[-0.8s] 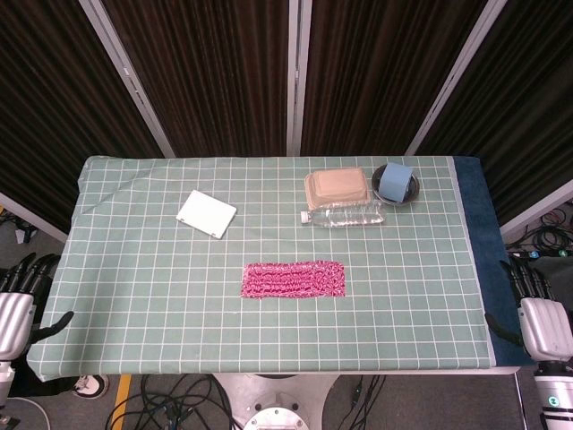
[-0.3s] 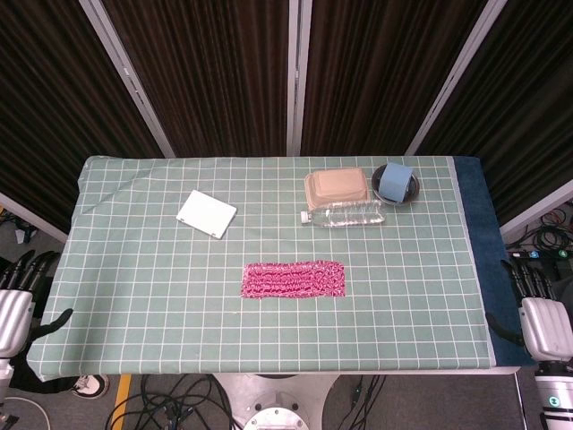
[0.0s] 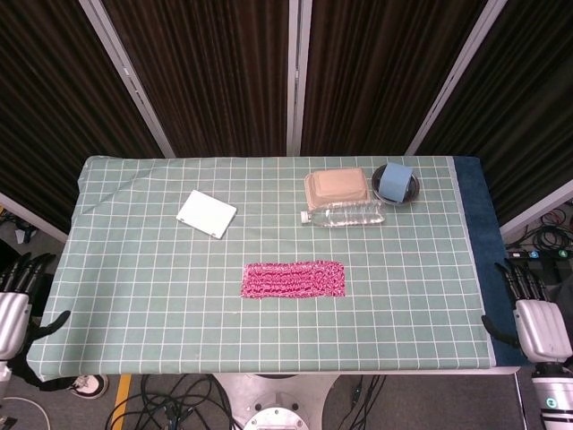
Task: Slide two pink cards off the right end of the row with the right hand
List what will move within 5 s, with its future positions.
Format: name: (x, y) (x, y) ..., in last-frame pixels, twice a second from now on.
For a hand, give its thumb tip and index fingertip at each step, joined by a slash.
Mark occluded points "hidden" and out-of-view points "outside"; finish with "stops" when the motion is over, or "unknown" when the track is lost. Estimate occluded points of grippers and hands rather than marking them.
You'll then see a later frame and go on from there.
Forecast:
pink patterned card: (333, 279) (333, 279) (333, 279) (333, 279) (333, 279) (334, 279) (343, 280) (363, 283) (386, 289) (389, 290) (391, 291)
left robot hand: (69, 312)/(55, 255) (72, 313)/(57, 257) (67, 314)/(52, 259) (61, 315)/(45, 260) (56, 315)/(40, 259) (54, 314)/(39, 259) (55, 314)/(40, 259) (58, 314)/(43, 259) (58, 315)/(44, 260) (54, 314)/(38, 260) (49, 314)/(32, 260)
right robot hand: (483, 316)/(495, 263) (483, 316)/(476, 253) (429, 321)/(411, 268) (384, 323)/(361, 278) (363, 318)/(341, 278) (357, 315)/(336, 278) (365, 317)/(345, 279) (385, 322)/(365, 282) (403, 326)/(385, 286) (380, 316)/(361, 277) (358, 305)/(338, 268)

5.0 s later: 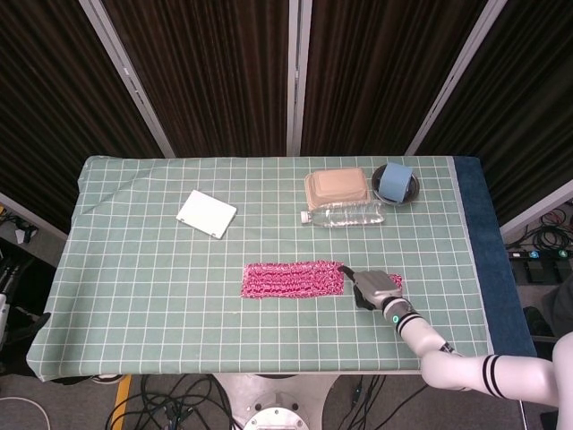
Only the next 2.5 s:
pink patterned card: (332, 278) (334, 284) (336, 293) (341, 314) (342, 327) (342, 327)
right robot hand: (358, 305)/(338, 268) (358, 311)/(338, 276) (360, 320)/(339, 287) (368, 342)/(344, 308) (379, 340)/(355, 304) (407, 295)/(387, 247)

